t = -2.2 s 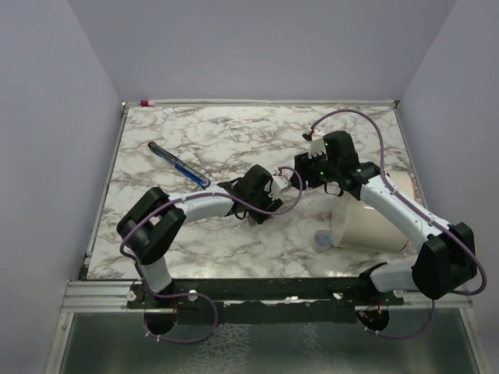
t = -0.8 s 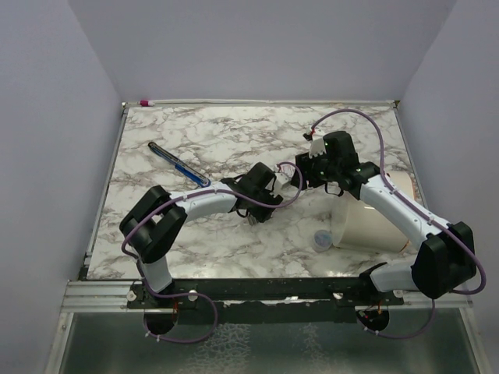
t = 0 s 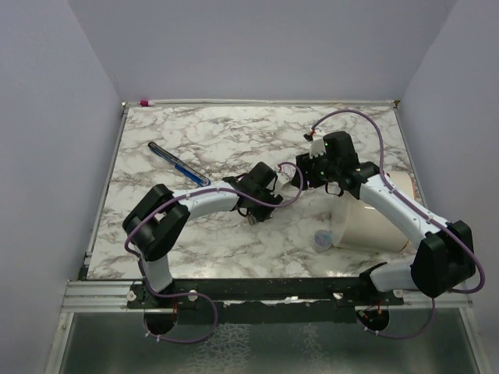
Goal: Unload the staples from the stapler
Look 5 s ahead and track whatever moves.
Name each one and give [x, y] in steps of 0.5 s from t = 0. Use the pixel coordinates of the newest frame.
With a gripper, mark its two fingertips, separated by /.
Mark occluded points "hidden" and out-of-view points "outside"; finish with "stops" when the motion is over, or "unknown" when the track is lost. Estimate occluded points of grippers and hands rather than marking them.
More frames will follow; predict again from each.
robot's left gripper: [260, 209]/[268, 218] [260, 211]/[267, 218] [259, 210]/[265, 216] [256, 211]/[262, 217] [230, 181]/[243, 186] [193, 148]/[213, 148] [185, 152]/[209, 151] stops
robot's right gripper: [291, 182]/[303, 178] [292, 183]/[304, 179] [291, 184]/[303, 180] [289, 185]/[301, 181] [283, 193]/[294, 189] [247, 207]/[254, 203] [257, 211]/[263, 208] [259, 213]/[265, 211] stops

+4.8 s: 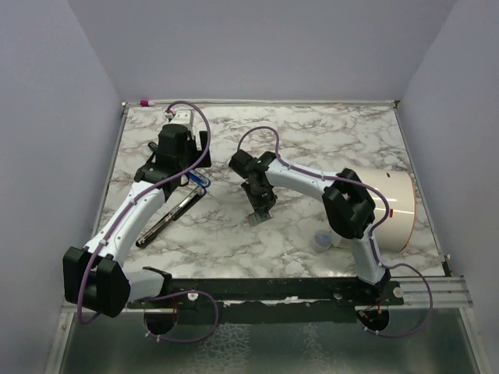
robot's right gripper: [260, 214]/[266, 211] [262, 213]/[265, 212] [261, 212]/[264, 211] [254, 217]/[257, 216] stops

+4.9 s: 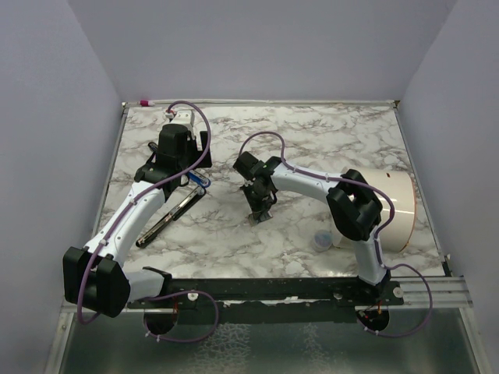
small silver staple strip: [260, 217] [260, 217] [257, 212] [265, 198] [267, 203] [264, 212] [260, 217] stops
robot's left gripper: [183, 154]/[208, 153] [183, 154]/[208, 153] [185, 154]/[209, 153] [197, 169]/[218, 167] [223, 192]/[237, 189] [220, 169]/[236, 168] [197, 163]/[217, 162] stops
robot's right gripper: [255, 218]/[257, 218] [255, 218]/[256, 218] [254, 210]/[255, 210] [262, 193]/[263, 193] [265, 201]/[266, 201] [258, 212]/[259, 212] [254, 218]/[255, 218] stops

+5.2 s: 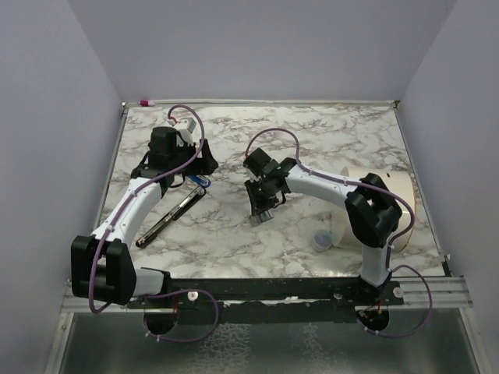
robot's right gripper: [253, 215]/[257, 213] [263, 211]/[269, 209] [269, 210]/[274, 209] [270, 213]/[273, 212] [264, 209]/[268, 208] [254, 216]/[260, 213] [255, 218]/[262, 215] [256, 218]/[263, 215] stops

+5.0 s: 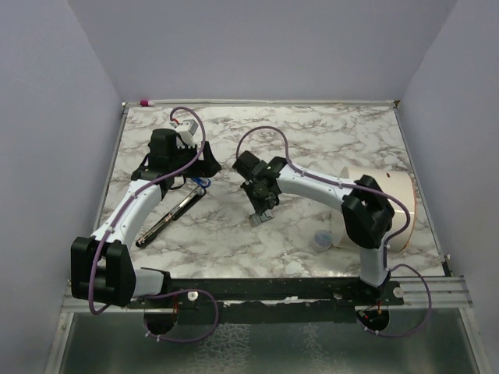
small silver staple strip: [260, 215] [252, 190] [245, 165] [246, 168] [246, 169] [245, 172] [243, 175] [242, 178] hidden hidden hidden
robot's left gripper: [201, 166]/[220, 166] [212, 153]/[227, 150] [235, 157]/[237, 153] [248, 162]/[248, 160] [248, 162]/[248, 161] [248, 163]/[248, 162] [248, 164]/[248, 164] [243, 171]/[244, 170] [248, 199]/[251, 198] [256, 207]/[259, 205] [254, 213]/[256, 211]
robot's right gripper: [258, 212]/[261, 211] [256, 176]/[259, 176] [247, 169]/[248, 168] [247, 172]/[247, 172] [247, 173]/[246, 173] [247, 173]/[247, 173] [247, 173]/[247, 174] [268, 163]/[273, 161] [287, 164]/[294, 161] [291, 174]/[299, 170] [292, 176]/[300, 172]

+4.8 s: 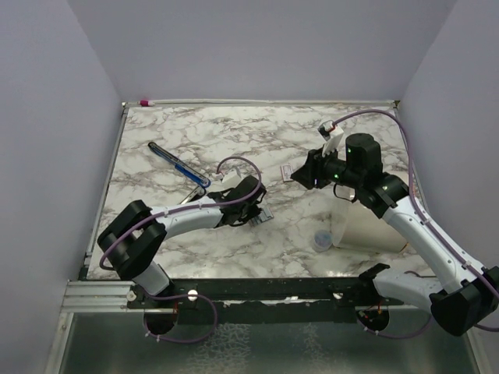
robot's left gripper: [254, 212]/[257, 210] [252, 214]/[255, 213] [252, 214]/[255, 212] [253, 216]/[256, 214] [252, 216]/[255, 214] [252, 216]/[255, 213] [251, 216]/[258, 212] [250, 200]/[267, 192] [209, 164]/[227, 157] [193, 160]/[210, 155] [192, 164]/[209, 160]
robot's right gripper: [292, 175]/[300, 171] [292, 176]/[300, 172] [292, 176]/[300, 172] [292, 177]/[300, 173] [292, 177]/[300, 173] [292, 177]/[300, 173] [292, 177]/[300, 173] [292, 177]/[300, 173] [265, 206]/[276, 199] [250, 217]/[268, 207] [252, 218]/[271, 209]

